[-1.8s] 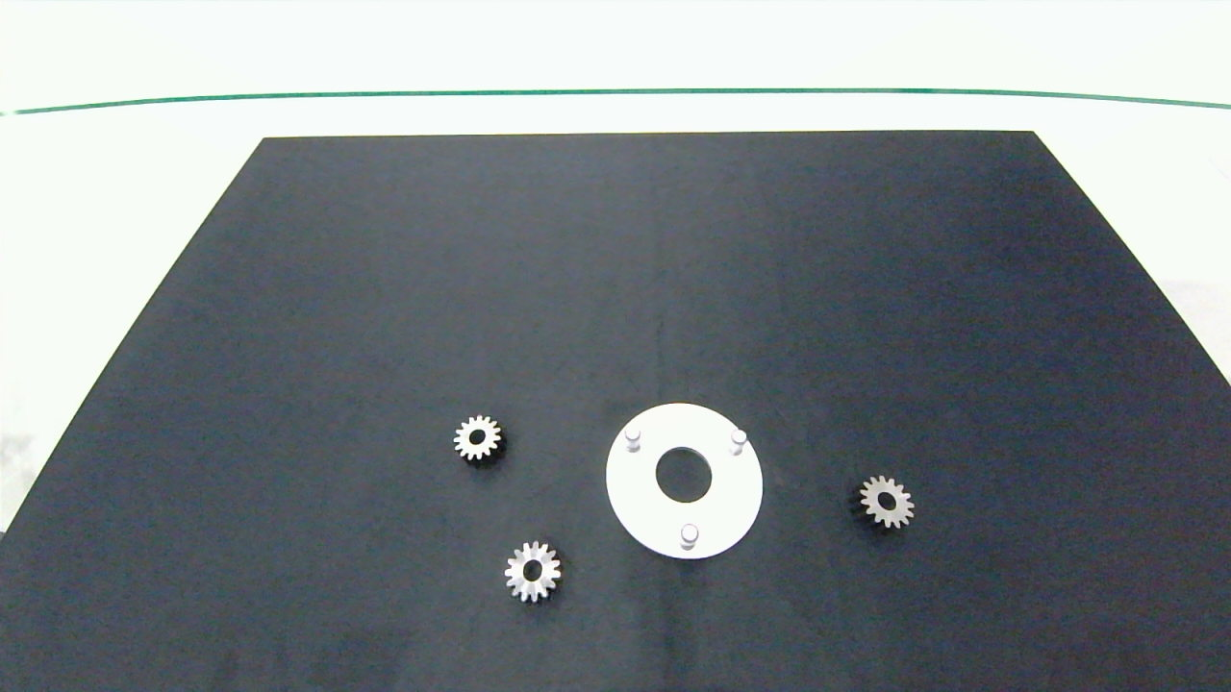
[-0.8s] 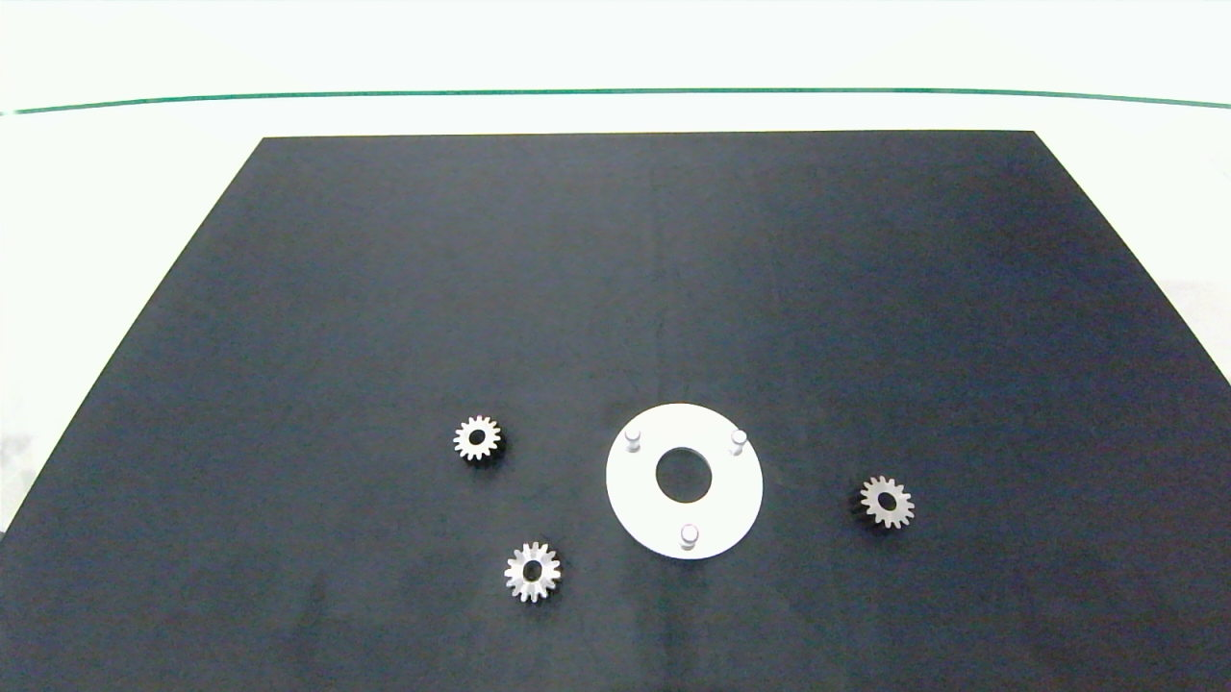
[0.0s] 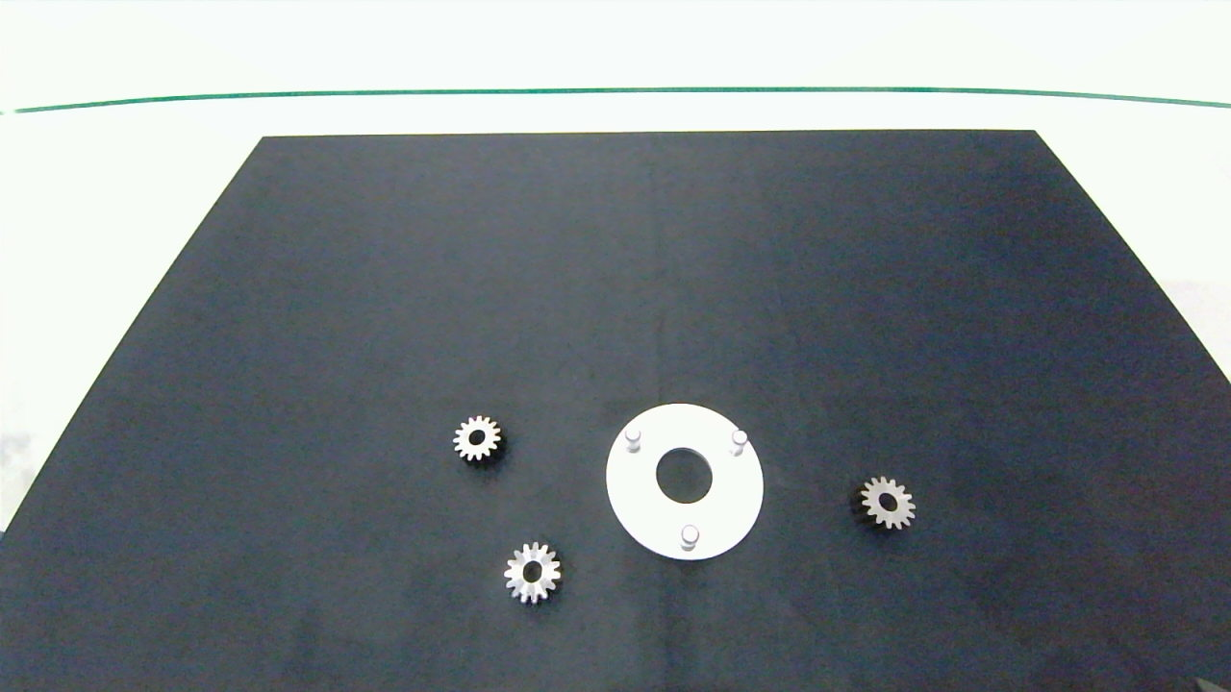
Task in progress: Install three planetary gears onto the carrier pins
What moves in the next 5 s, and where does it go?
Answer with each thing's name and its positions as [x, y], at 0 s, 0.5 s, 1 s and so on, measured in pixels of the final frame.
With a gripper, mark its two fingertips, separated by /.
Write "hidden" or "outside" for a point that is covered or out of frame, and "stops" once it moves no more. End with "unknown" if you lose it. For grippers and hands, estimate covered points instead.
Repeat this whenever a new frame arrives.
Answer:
small silver gear: [885, 504] [885, 504] [885, 504] [885, 504] [885, 504] [885, 504] [885, 504] [885, 504] [885, 504] [890, 496] [882, 475]
robot's right gripper: [1224, 684]/outside [1039, 585]/[1136, 507] [938, 579]/[1020, 503] [885, 550]/[962, 479] [852, 524]/[922, 465] [851, 520]/[908, 471] [855, 515]/[901, 475] [859, 511]/[892, 482] [864, 507]/[886, 488] [869, 504]/[884, 492] [878, 472]/[893, 459]

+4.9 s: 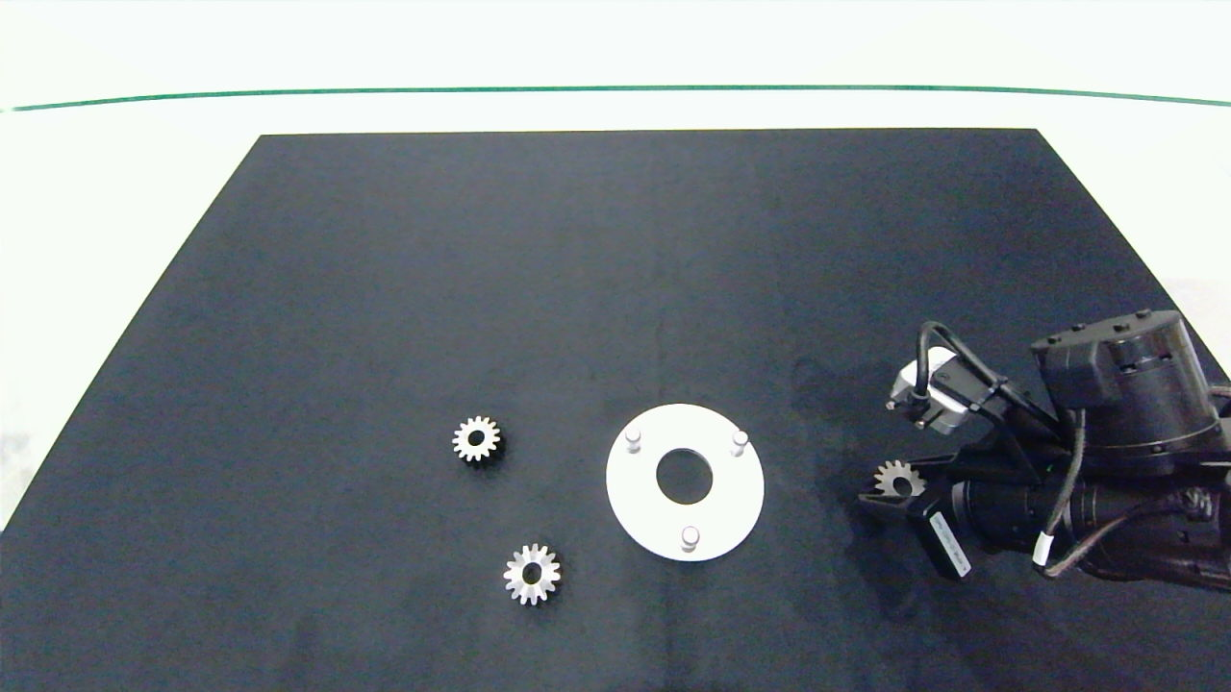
small silver gear: [896, 486] [841, 445] [785, 424] [750, 426] [742, 430] [739, 430] [737, 429] [737, 433] stops
robot's left gripper: outside outside outside outside outside outside outside outside outside outside [173, 603]/outside
robot's right gripper: [879, 486]/[894, 473] [836, 429]/[852, 415] [769, 424]/[784, 410] [737, 428]/[752, 413] [730, 433]/[744, 418] [729, 429]/[744, 415] [698, 461]/[771, 389] [698, 461]/[771, 390] [807, 436]/[904, 359] outside outside

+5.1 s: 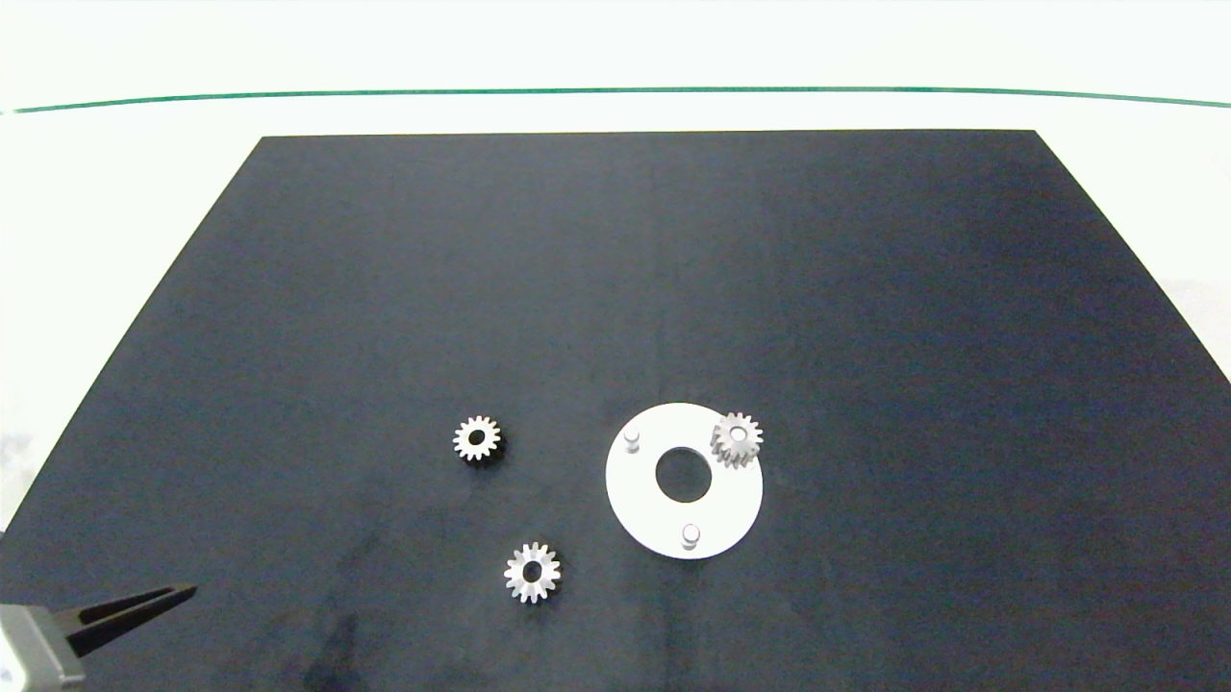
robot's left gripper: [202, 603]/outside [361, 560]/outside [454, 547]/[523, 677] [501, 532]/[571, 652] [529, 548]/[587, 651] [540, 548]/[588, 631] [534, 546]/[571, 607] [531, 554]/[557, 598] [534, 563]/[551, 590] [541, 569]/[549, 581] [546, 574]/[550, 581]

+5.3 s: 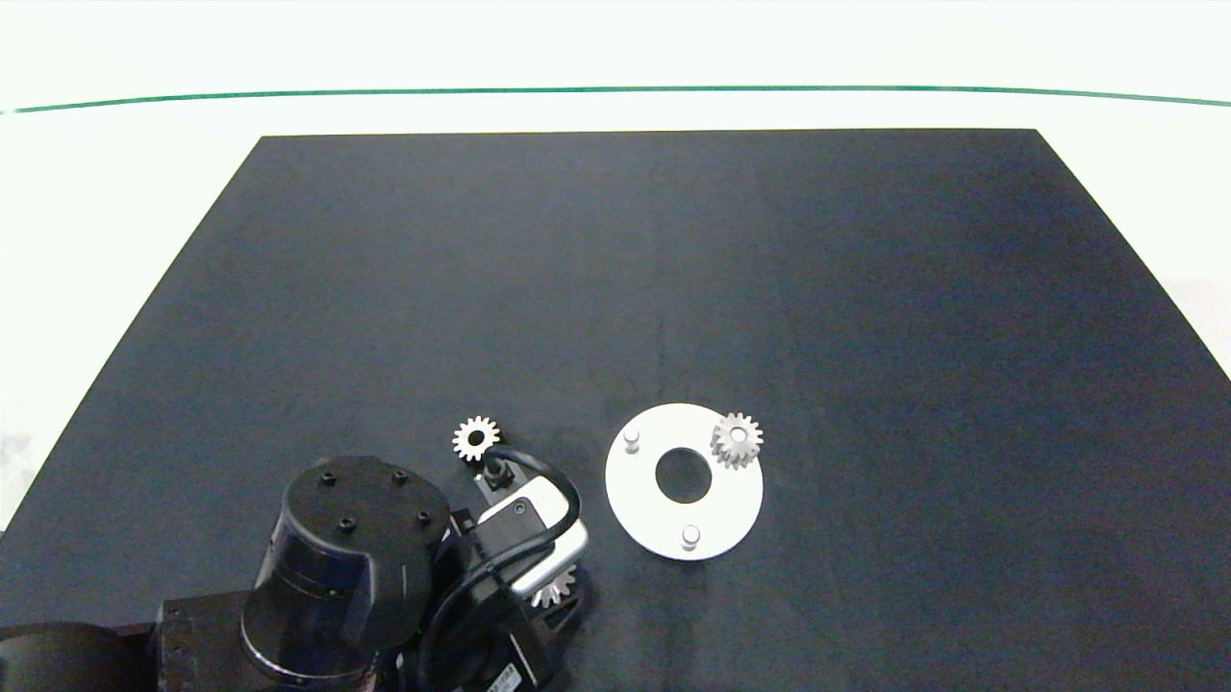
small silver gear: [548, 579] [623, 556] [667, 542] hidden hidden hidden hidden hidden hidden hidden hidden
robot's left gripper: [561, 573]/[565, 580] [642, 543]/[647, 551] [686, 539]/[691, 546] [707, 527]/[713, 534] [720, 542]/[726, 549] [708, 534]/[713, 541] [705, 535]/[710, 542] [700, 530]/[705, 537] [698, 531]/[703, 538] [664, 481]/[742, 592] [649, 484]/[726, 601]

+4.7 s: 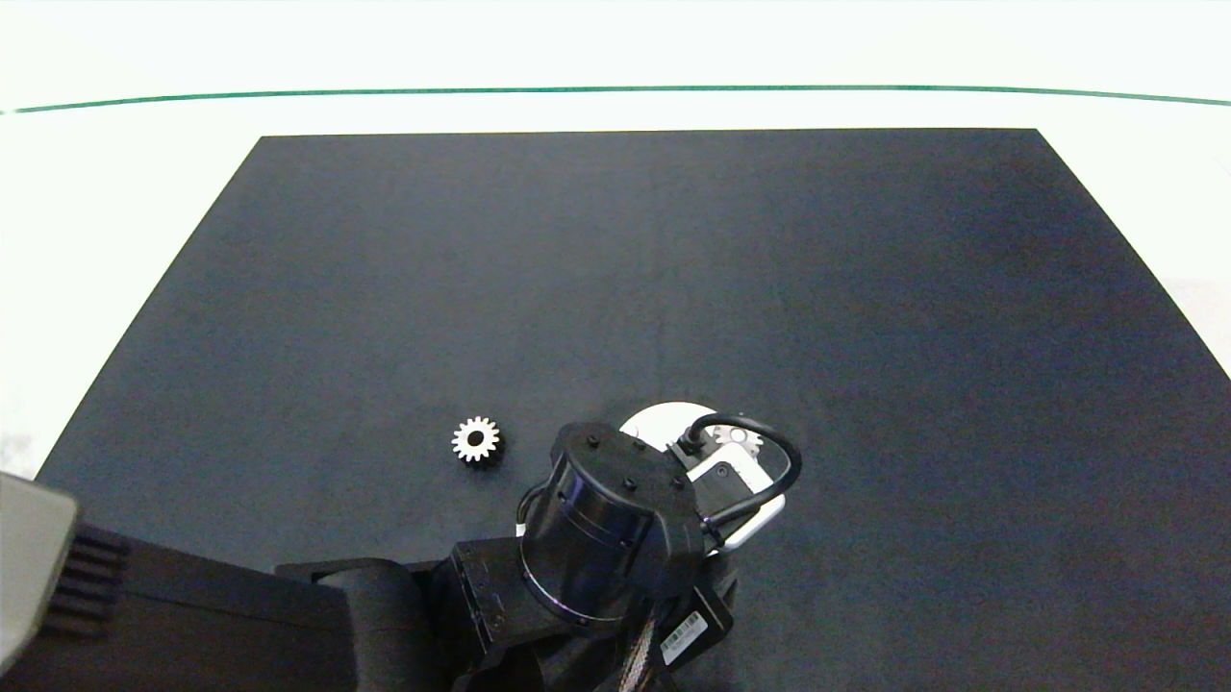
robot's left gripper: [664, 483]/[741, 595] [612, 456]/[692, 575] [501, 386]/[579, 471] [469, 387]/[543, 461] [465, 406]/[536, 479] [453, 414]/[517, 476] [459, 422]/[511, 472] [465, 428]/[506, 467] [471, 434]/[501, 463] [479, 436]/[499, 454] [485, 443]/[494, 452]

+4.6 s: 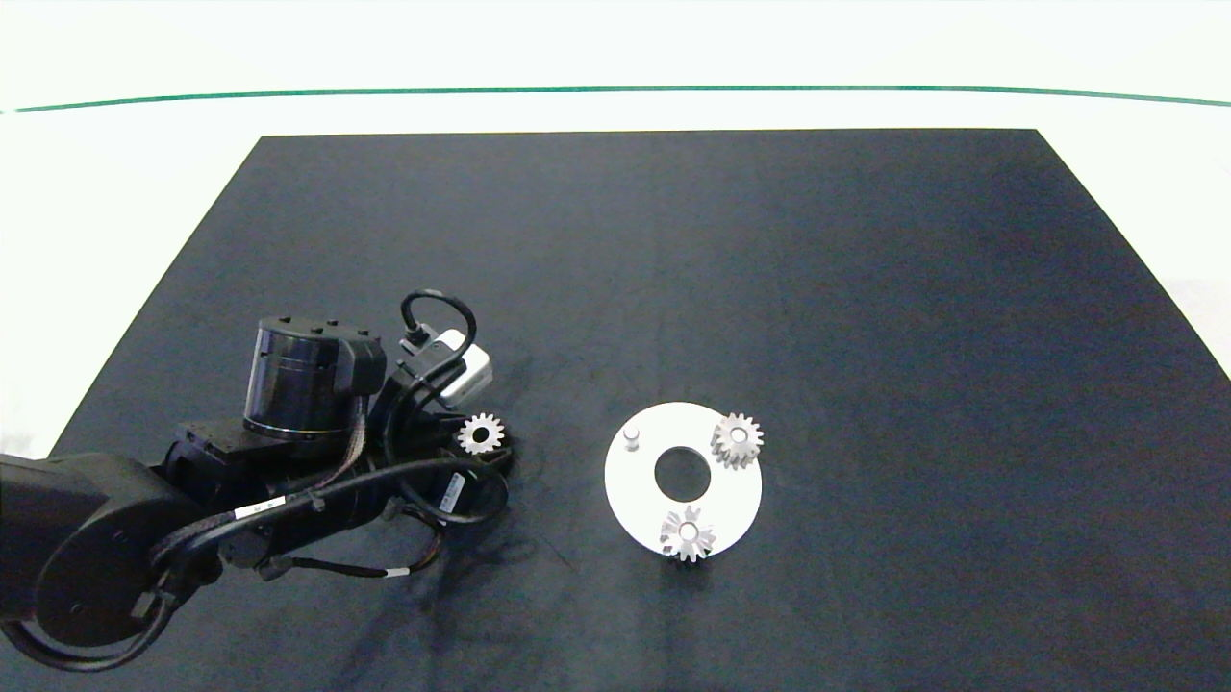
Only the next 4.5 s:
small silver gear: [483, 436] [484, 436] [500, 442] [540, 439] [587, 432] [621, 433] [636, 435] stops
robot's left gripper: [481, 437]/[498, 454] [487, 444]/[493, 451] [496, 457]/[498, 459] [553, 438]/[555, 440] [594, 430]/[596, 433] [630, 432]/[632, 435] [642, 442]/[645, 445] [647, 436]/[650, 439] stops

